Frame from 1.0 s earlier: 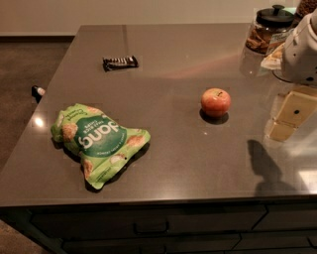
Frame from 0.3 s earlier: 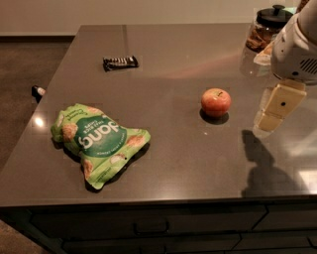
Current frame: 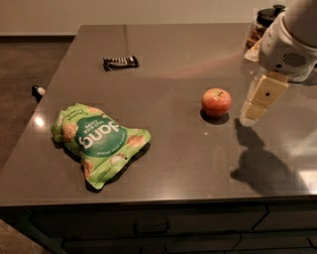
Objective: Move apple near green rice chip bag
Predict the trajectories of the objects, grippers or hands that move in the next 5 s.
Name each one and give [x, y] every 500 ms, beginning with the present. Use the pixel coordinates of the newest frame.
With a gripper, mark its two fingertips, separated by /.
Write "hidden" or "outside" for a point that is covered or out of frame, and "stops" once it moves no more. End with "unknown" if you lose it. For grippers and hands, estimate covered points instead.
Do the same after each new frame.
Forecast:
red apple: [216, 103] [216, 103] [216, 103] [216, 103] [216, 101] [209, 98] [188, 95] [168, 95] [150, 101] [142, 103] [138, 105]
robot gripper: [246, 122]/[246, 57] [227, 114]/[232, 60] [216, 113]/[222, 66] [214, 117]/[220, 73] [213, 115]/[216, 82] [206, 112]/[207, 87] [187, 109]/[185, 84] [169, 110]/[164, 83] [153, 116]/[145, 88] [146, 118]/[135, 91] [143, 120]/[130, 93]

